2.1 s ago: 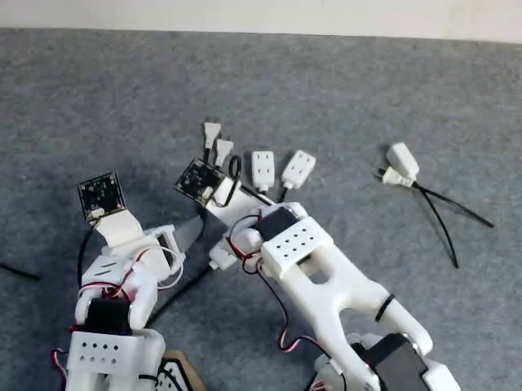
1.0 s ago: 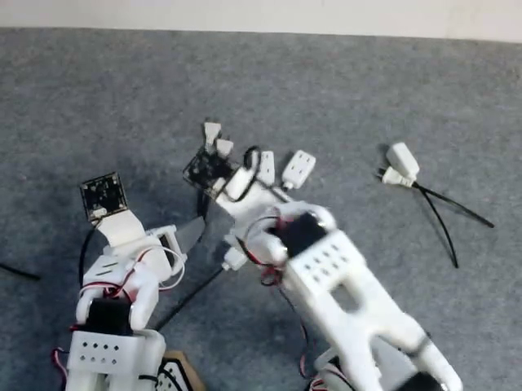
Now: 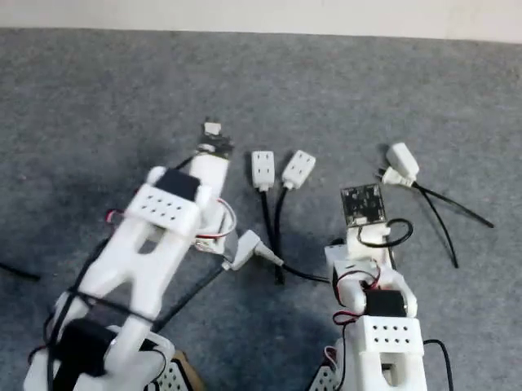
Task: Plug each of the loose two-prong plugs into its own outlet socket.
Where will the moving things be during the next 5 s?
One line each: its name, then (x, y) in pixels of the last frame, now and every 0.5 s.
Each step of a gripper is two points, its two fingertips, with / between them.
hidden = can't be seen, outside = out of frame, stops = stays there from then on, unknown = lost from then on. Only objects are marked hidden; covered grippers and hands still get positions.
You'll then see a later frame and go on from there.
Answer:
white outlet socket with black cord: (241, 250) (241, 250) (213, 214) (96, 159) (12, 155) hidden hidden hidden hidden hidden hidden
white two-prong plug with black cord: (267, 253) (268, 253) (238, 213) (117, 150) (28, 144) (13, 160) (10, 162) stops
white outlet socket with black cord: (263, 170) (263, 170) (263, 170) (263, 170) (263, 170) (263, 170) (263, 170) (263, 170) (256, 166) (247, 162) (224, 166)
left gripper: (204, 243)/(236, 253) (226, 244)/(247, 259) (203, 209)/(223, 221) (86, 160)/(107, 159) (7, 163)/(23, 152) (52, 174)/(68, 167) (139, 168)/(160, 166) (226, 162)/(252, 165) (239, 159)/(264, 164) (234, 157)/(257, 162) (215, 162)/(235, 169)

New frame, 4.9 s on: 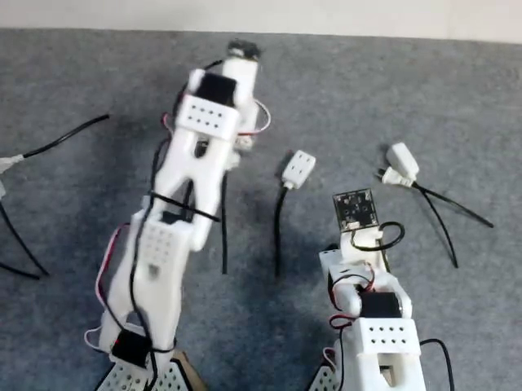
white outlet socket with black cord: (231, 151) (198, 229) hidden hidden hidden hidden (219, 264) stops
white outlet socket with black cord: (403, 161) (403, 161) (403, 161) (403, 161) (403, 161) (403, 161) (403, 161) (403, 161) (403, 161) (402, 161) (386, 160)
white two-prong plug with black cord: (395, 178) (395, 178) (395, 178) (395, 178) (395, 178) (395, 178) (395, 178) (395, 178) (395, 178) (394, 177) (377, 171)
left gripper: (221, 147)/(242, 152) (190, 222)/(207, 236) (210, 257)/(223, 276) (205, 253)/(211, 274) (209, 253)/(219, 275) (203, 238)/(216, 257) (189, 210)/(203, 226) (144, 191)/(161, 185) (138, 194)/(153, 184) stops
right gripper: (331, 257)/(360, 252) (331, 257)/(360, 252) (331, 257)/(360, 252) (331, 257)/(360, 252) (331, 257)/(360, 252) (331, 257)/(360, 252) (331, 257)/(360, 252) (342, 240)/(369, 233) (380, 202)/(401, 185) (406, 187)/(422, 166) (397, 177)/(406, 166)

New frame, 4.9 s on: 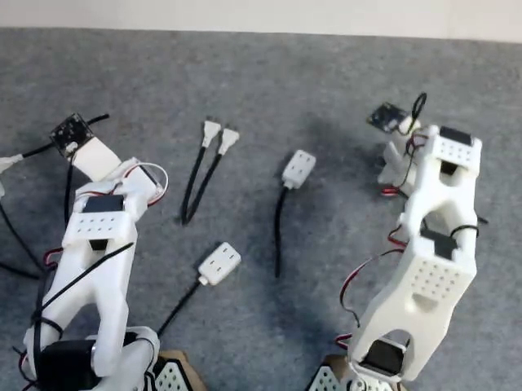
white two-prong plug with black cord: (228, 139) (228, 139) (228, 139) (228, 139) (228, 139) (228, 139) (228, 139) (228, 139) (228, 139) (240, 135) (259, 127)
white outlet socket with black cord: (399, 160) (333, 160) (333, 160) (334, 161) (343, 171) (348, 177) stops
white two-prong plug with black cord: (391, 177) (317, 150) (322, 145) (327, 141) stops
right gripper: (406, 182)/(415, 171) (360, 155)/(367, 144) (372, 150)/(382, 138) (385, 146)/(397, 133) (419, 143)/(434, 130) (365, 152)/(384, 142) (244, 168)/(265, 161) (219, 165)/(237, 161) (218, 156)/(231, 155) (231, 149)/(242, 148) (254, 143)/(264, 141)

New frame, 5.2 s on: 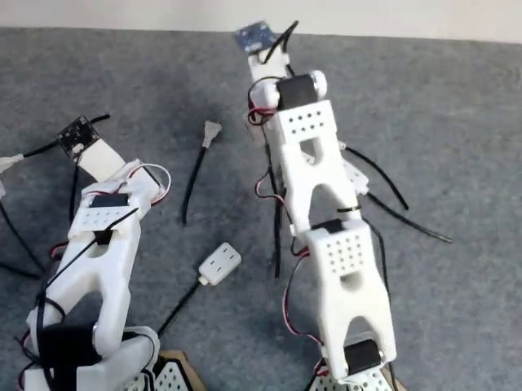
left gripper: (139, 196)/(153, 185) (139, 196)/(153, 185) (140, 196)/(154, 185) (141, 196)/(155, 185) (141, 196)/(155, 185) (141, 196)/(155, 185) (141, 196)/(155, 185) (125, 172)/(144, 167) (142, 210)/(164, 207) (174, 260)/(201, 258) (183, 266)/(206, 264)
right gripper: (263, 141)/(273, 138) (302, 208)/(310, 202) (325, 261)/(333, 254) (326, 275)/(334, 269) (326, 275)/(334, 269) (325, 273)/(334, 268) (324, 266)/(333, 262) (276, 248)/(284, 243) (261, 256)/(269, 249) (248, 273)/(255, 266) (244, 266)/(252, 258)

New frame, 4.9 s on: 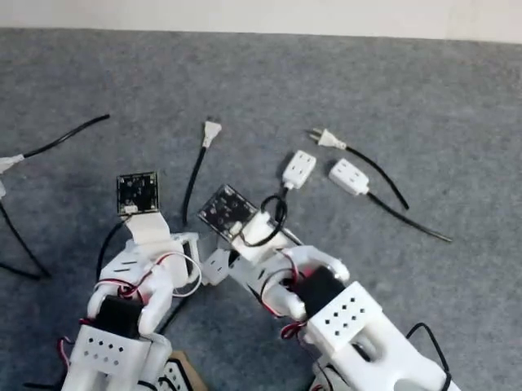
left gripper: (180, 265)/(204, 262) (192, 270)/(213, 269) (158, 253)/(188, 242) (156, 251)/(190, 235) (153, 249)/(191, 231) (152, 249)/(189, 230) (141, 246)/(175, 217) (117, 236)/(142, 190) (117, 236)/(143, 190) (122, 236)/(150, 193) (126, 236)/(158, 195)
right gripper: (245, 268)/(252, 261) (242, 256)/(250, 248) (242, 258)/(250, 251) (238, 258)/(244, 250) (233, 260)/(239, 252) (229, 266)/(232, 256) (229, 263)/(231, 254) (230, 254)/(234, 245) (252, 253)/(257, 244) (301, 256)/(306, 247) (349, 259)/(356, 250)

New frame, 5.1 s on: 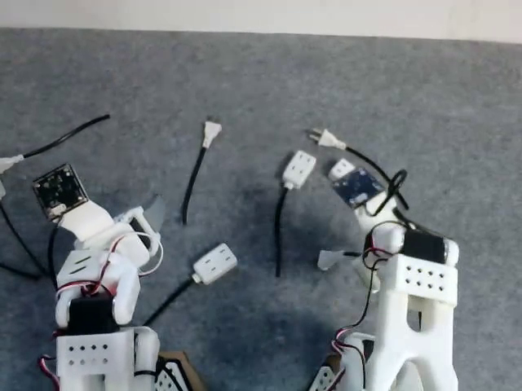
white two-prong plug with black cord: (329, 259) (336, 260) (336, 259) (334, 256) (332, 248) (330, 241) (329, 237) (329, 235) (329, 232) (329, 229) hidden
left gripper: (127, 236)/(160, 195) (127, 236)/(160, 195) (127, 236)/(160, 196) (128, 237)/(162, 197) (130, 237)/(163, 199) (131, 238)/(165, 200) (131, 238)/(166, 200) (131, 238)/(166, 200) (131, 238)/(166, 201) (139, 238)/(173, 209) (167, 239)/(198, 237)
right gripper: (359, 260)/(365, 251) (358, 266)/(364, 254) (346, 269)/(351, 248) (342, 266)/(344, 246) (339, 259)/(342, 240) (336, 251)/(339, 234) (335, 246)/(338, 230) (334, 244)/(338, 229) (333, 242)/(339, 227) (326, 242)/(334, 229) (300, 254)/(312, 244)

